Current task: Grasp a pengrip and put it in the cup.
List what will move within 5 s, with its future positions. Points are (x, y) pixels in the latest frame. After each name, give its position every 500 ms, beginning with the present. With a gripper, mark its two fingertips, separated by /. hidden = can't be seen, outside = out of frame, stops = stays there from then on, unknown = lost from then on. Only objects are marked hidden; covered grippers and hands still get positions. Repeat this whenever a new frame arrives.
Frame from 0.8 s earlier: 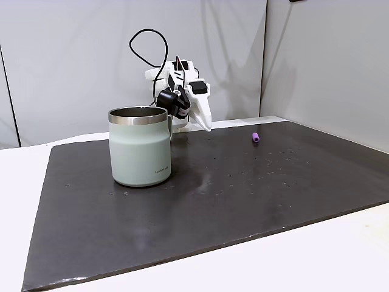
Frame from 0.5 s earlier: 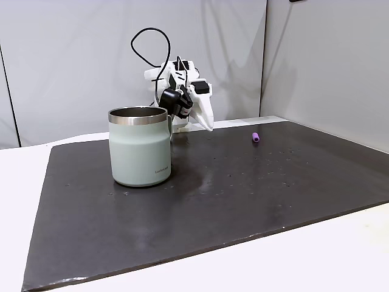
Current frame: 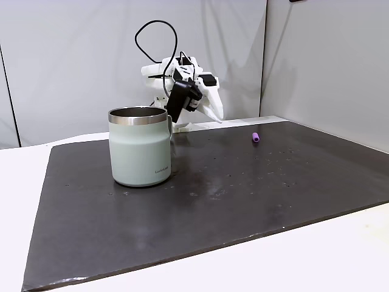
purple pen grip: (255, 137) (255, 137) (255, 137) (255, 137) (255, 137) (254, 138) (248, 134) (228, 112) (188, 93) (143, 77) (134, 70)
white robot gripper: (220, 122)/(222, 119) (246, 126)/(249, 123) (264, 127)/(268, 124) (261, 125)/(269, 121) (247, 129)/(264, 125) (242, 136)/(259, 134) (240, 135)/(252, 134) (222, 113)/(231, 111) (186, 93)/(193, 93) (142, 77)/(148, 79) (132, 75)/(139, 73)

